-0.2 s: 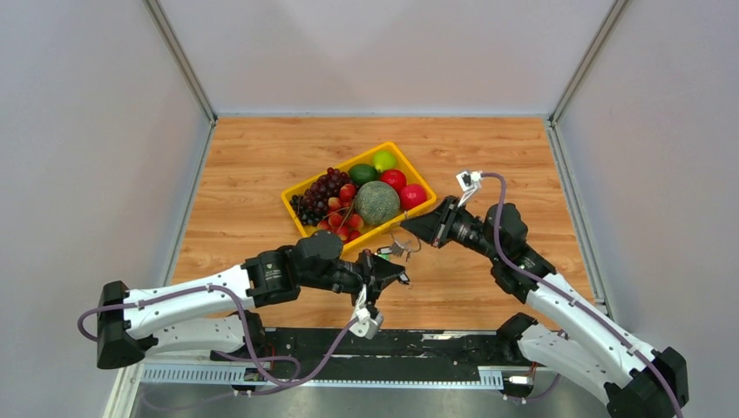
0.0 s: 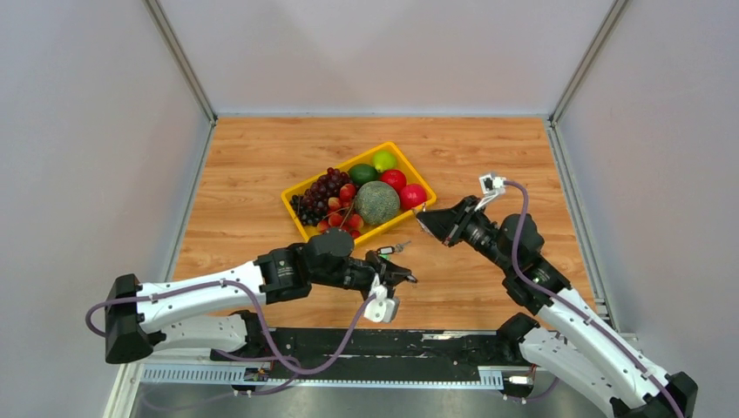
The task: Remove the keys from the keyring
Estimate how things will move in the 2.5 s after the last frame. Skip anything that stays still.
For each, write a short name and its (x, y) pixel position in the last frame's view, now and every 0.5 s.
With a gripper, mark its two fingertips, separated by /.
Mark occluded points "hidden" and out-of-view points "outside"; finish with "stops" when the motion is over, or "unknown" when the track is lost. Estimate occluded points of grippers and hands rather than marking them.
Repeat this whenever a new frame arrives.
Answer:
large metal keyring: (425, 224) (430, 235) (434, 246) (427, 250) (437, 245) (438, 245)
robot's left gripper: (408, 274)/(408, 274) (400, 238)/(400, 238) (380, 229)/(406, 246) (342, 209)/(374, 222) (309, 195)/(346, 200) unknown
robot's right gripper: (419, 214)/(419, 214) (460, 212)/(461, 212) (450, 223)/(451, 223) (435, 226)/(453, 228) (472, 162)/(508, 175) unknown

